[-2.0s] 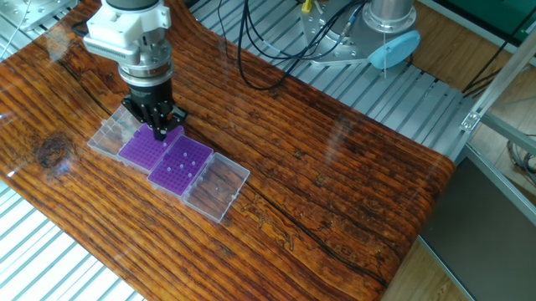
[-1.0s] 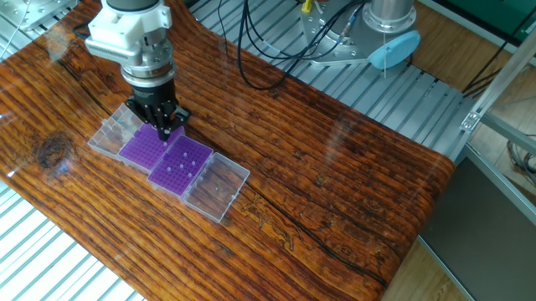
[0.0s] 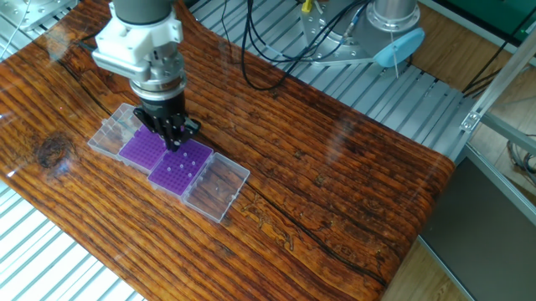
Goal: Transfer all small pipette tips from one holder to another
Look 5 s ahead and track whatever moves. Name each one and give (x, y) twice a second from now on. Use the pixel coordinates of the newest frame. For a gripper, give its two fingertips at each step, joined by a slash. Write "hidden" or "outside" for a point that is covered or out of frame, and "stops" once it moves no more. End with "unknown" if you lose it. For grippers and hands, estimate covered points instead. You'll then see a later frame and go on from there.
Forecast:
gripper: (177, 149)/(170, 146) (184, 153)/(176, 150) (185, 154)/(178, 151) (186, 153)/(179, 151) stops

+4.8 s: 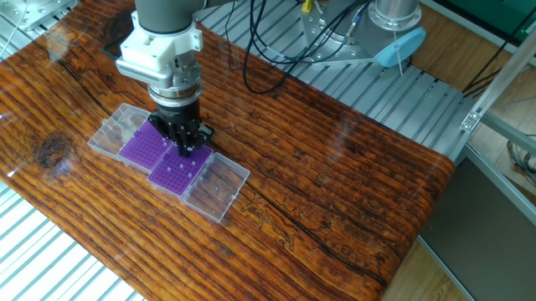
gripper: (190, 155)/(182, 153) (189, 155)/(181, 153) (187, 155)/(183, 154) (184, 153)/(183, 153) (182, 151)/(182, 150) (182, 149)/(181, 148) (181, 146)/(180, 145) (179, 141)/(179, 141) (175, 137)/(175, 136) (176, 142)/(176, 141) (174, 143)/(173, 143)

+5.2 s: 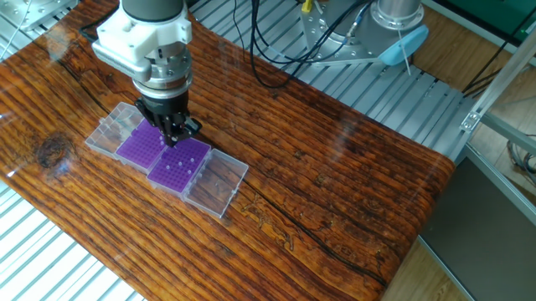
gripper: (173, 142)/(172, 142) (162, 134)/(161, 134) (150, 128)/(150, 128) stops

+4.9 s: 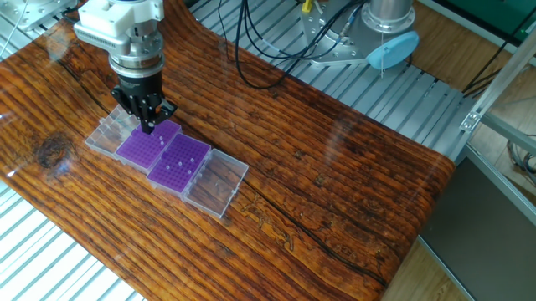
gripper: (150, 131)/(149, 131) (150, 132)/(150, 132) (151, 134)/(151, 134) (157, 135)/(152, 133) (161, 134)/(154, 132) (164, 136)/(156, 133) (167, 139)/(159, 136) (176, 145)/(168, 142) (185, 151)/(178, 147) (194, 156)/(186, 152) (196, 160)/(189, 156)

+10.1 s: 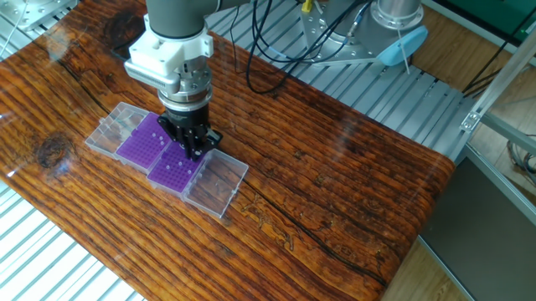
gripper: (198, 158)/(190, 155) (196, 159)/(188, 155) (197, 161)/(189, 157) (197, 161)/(189, 158) (195, 161)/(191, 159) (193, 159)/(192, 158) (191, 157)/(191, 157) (191, 155)/(190, 154) (191, 152)/(190, 151) (192, 149)/(191, 149) (192, 147)/(192, 147)

